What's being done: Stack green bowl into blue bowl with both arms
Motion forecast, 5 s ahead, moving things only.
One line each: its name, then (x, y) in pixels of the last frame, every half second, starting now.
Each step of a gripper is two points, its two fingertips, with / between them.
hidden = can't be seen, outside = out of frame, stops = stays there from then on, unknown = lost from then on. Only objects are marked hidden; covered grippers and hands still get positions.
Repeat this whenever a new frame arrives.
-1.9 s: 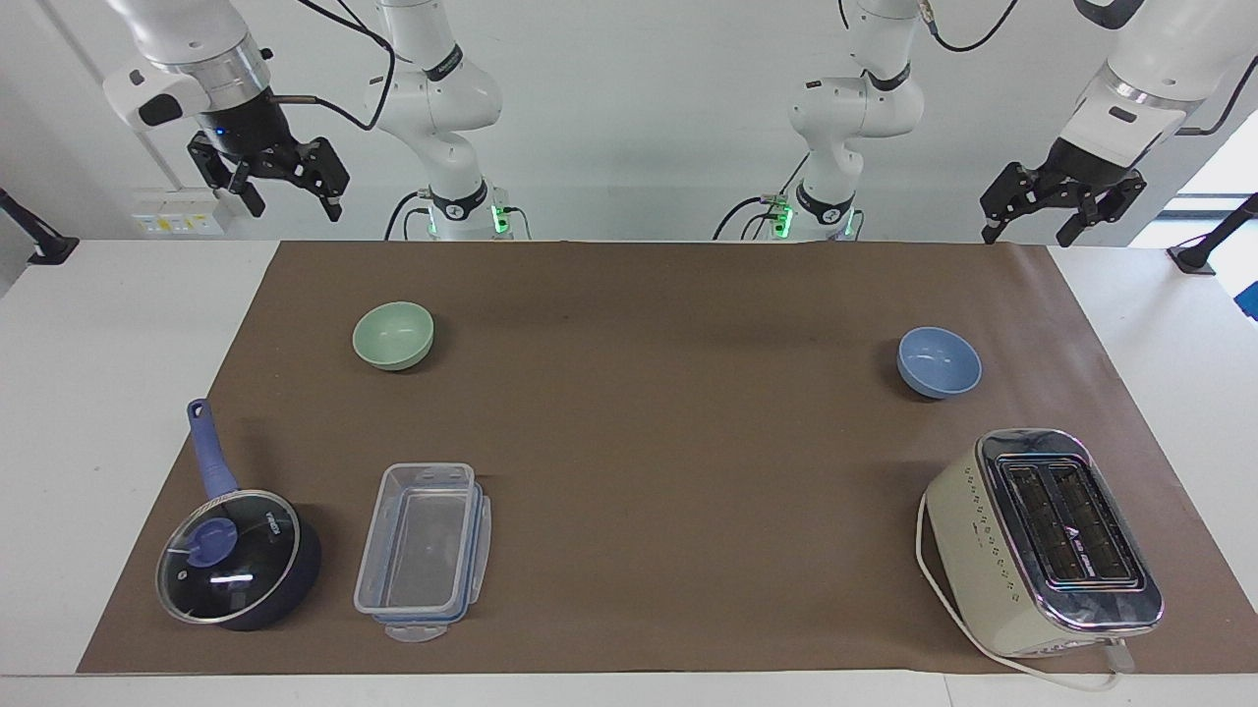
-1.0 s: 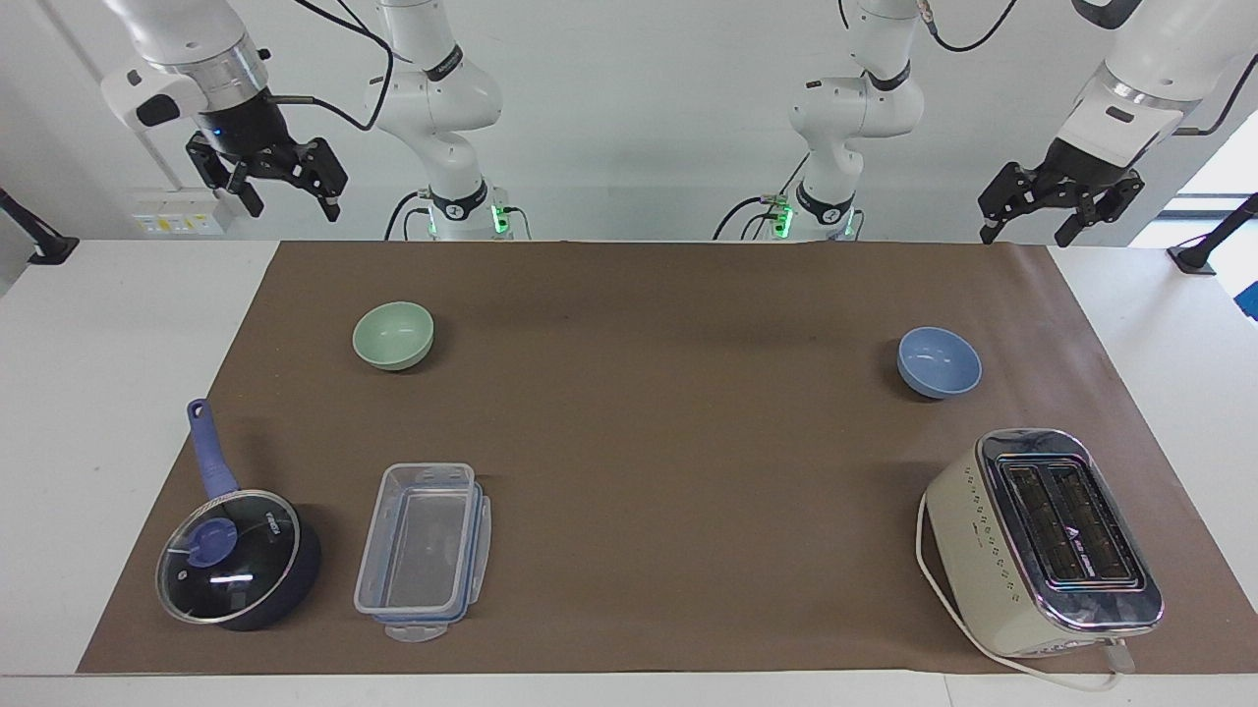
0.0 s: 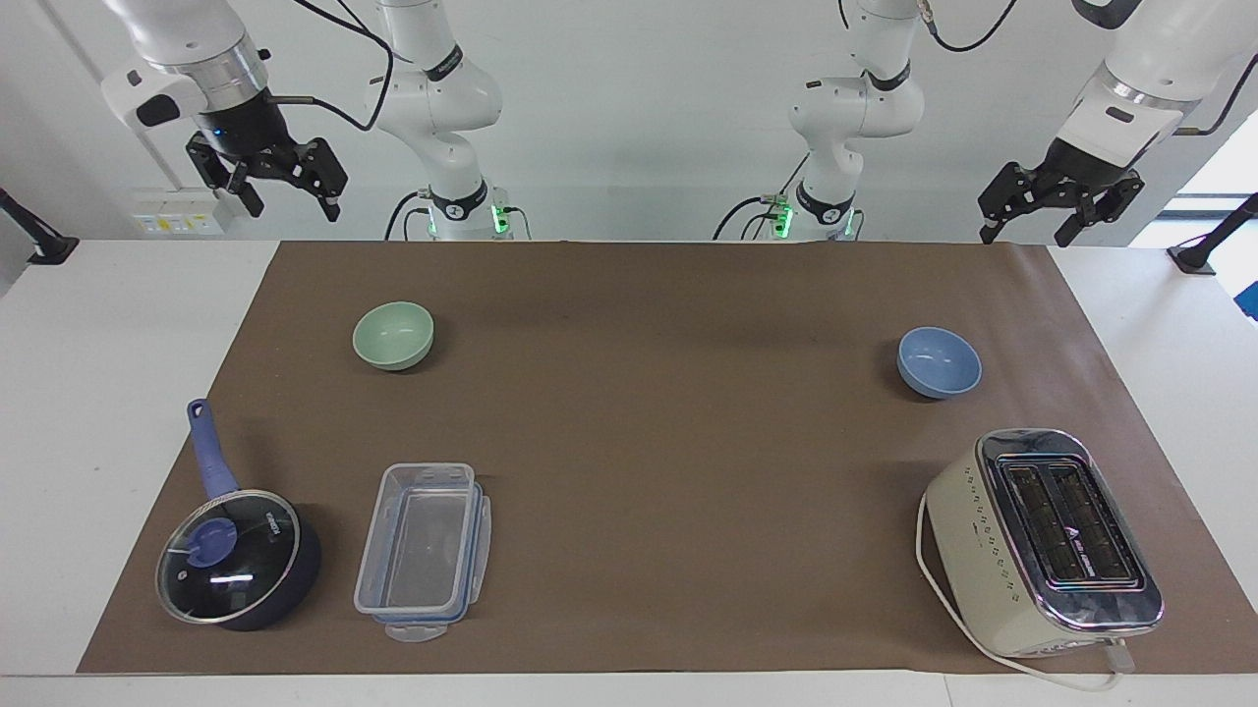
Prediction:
robot's left gripper: (990, 239)/(1060, 241) (990, 239)/(1060, 241) (990, 239)/(1060, 242) (991, 240)/(1060, 242) (989, 240)/(1058, 242) (984, 243)/(1052, 245) (995, 259)/(1060, 262) (999, 297)/(1058, 303) (989, 328)/(1042, 337) (976, 350)/(1022, 361) (974, 361)/(1016, 371)

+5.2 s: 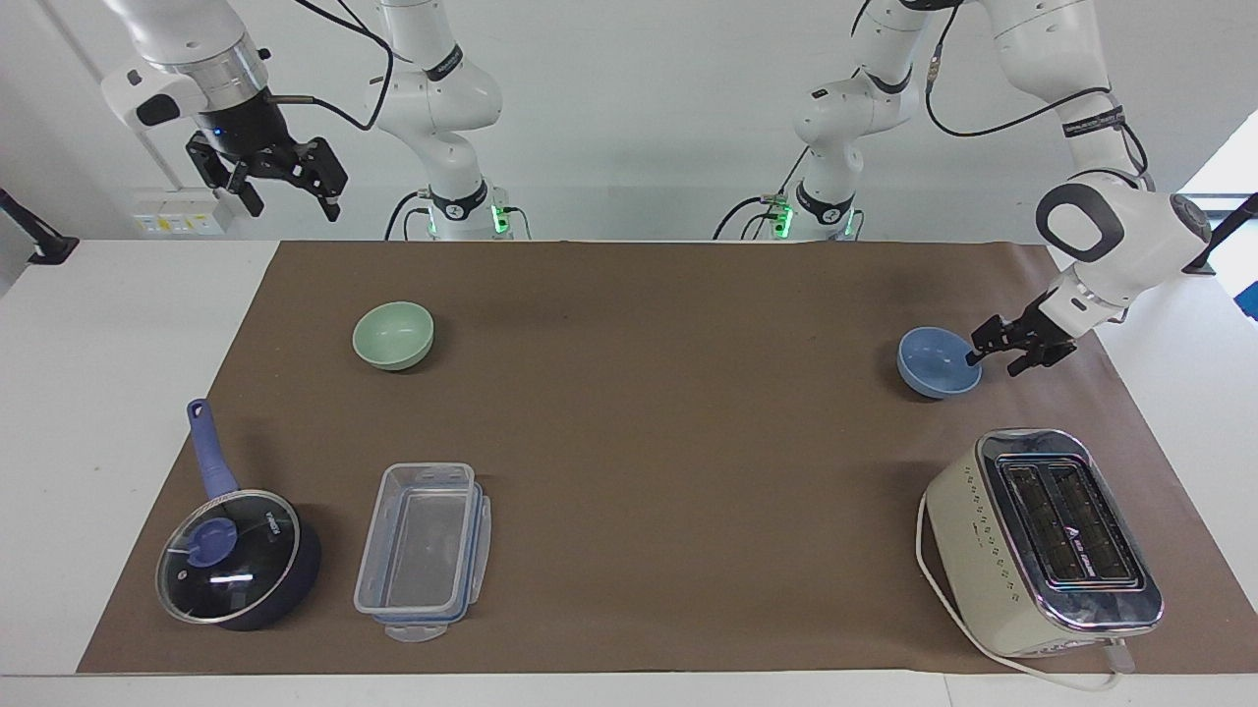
blue bowl: (940, 363) (940, 363) (930, 354) (911, 345) (843, 342) (736, 340) (667, 343) stops
robot's left gripper: (972, 364)/(1011, 374) (960, 367)/(990, 375) (960, 368)/(962, 369) (945, 359)/(947, 360) (887, 354)/(889, 354) (755, 343)/(757, 343) (694, 351)/(696, 352) (686, 355)/(698, 356) (689, 351)/(730, 354) (826, 304)/(885, 311) (950, 275)/(1017, 280)
robot's right gripper: (261, 211)/(332, 216) (261, 211)/(332, 216) (261, 211)/(332, 216) (261, 211)/(332, 216) (261, 211)/(332, 216) (267, 226)/(335, 231) (296, 284)/(359, 282) (304, 325)/(361, 319) (317, 336)/(371, 329) (328, 345)/(378, 339) (351, 349)/(370, 346)

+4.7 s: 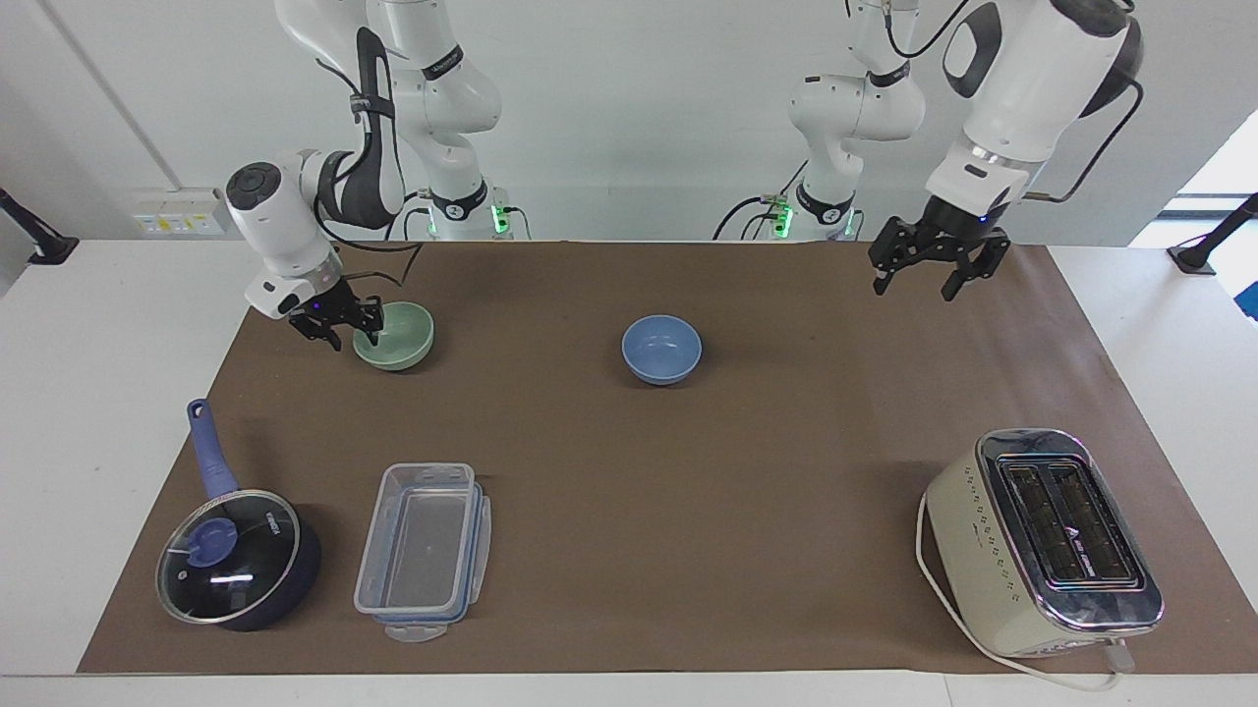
green bowl: (393, 336) (397, 342) (386, 334) (418, 312) (522, 307) (612, 314) (642, 323) (664, 330) (664, 334) stops
robot's left gripper: (885, 290)/(948, 296) (982, 267)/(1050, 272) (1006, 263)/(1077, 268) (1006, 257)/(1078, 262) (1003, 254)/(1074, 259) stops
robot's right gripper: (340, 348)/(374, 343) (360, 349)/(363, 348) (345, 343)/(347, 342) (371, 318)/(373, 318) (474, 313)/(477, 313) (573, 319)/(575, 318) (615, 327)/(617, 326) (626, 334)/(628, 334) (625, 339)/(627, 339) stops

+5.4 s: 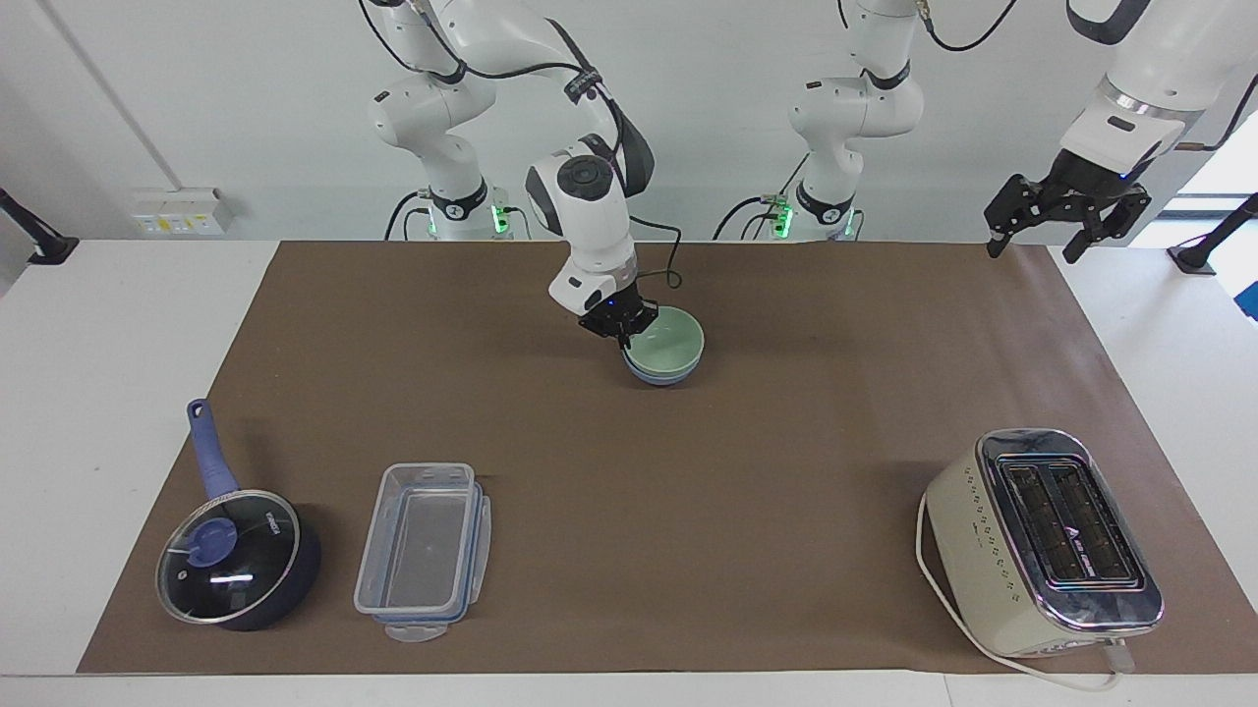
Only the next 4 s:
robot's right gripper: (625, 347)/(627, 346) (624, 347)/(628, 346) (611, 348)/(642, 345) (548, 348)/(603, 346) (447, 305)/(506, 307) (353, 277)/(416, 279) (276, 269)/(340, 271) (224, 193)/(295, 195) (224, 204)/(297, 209)

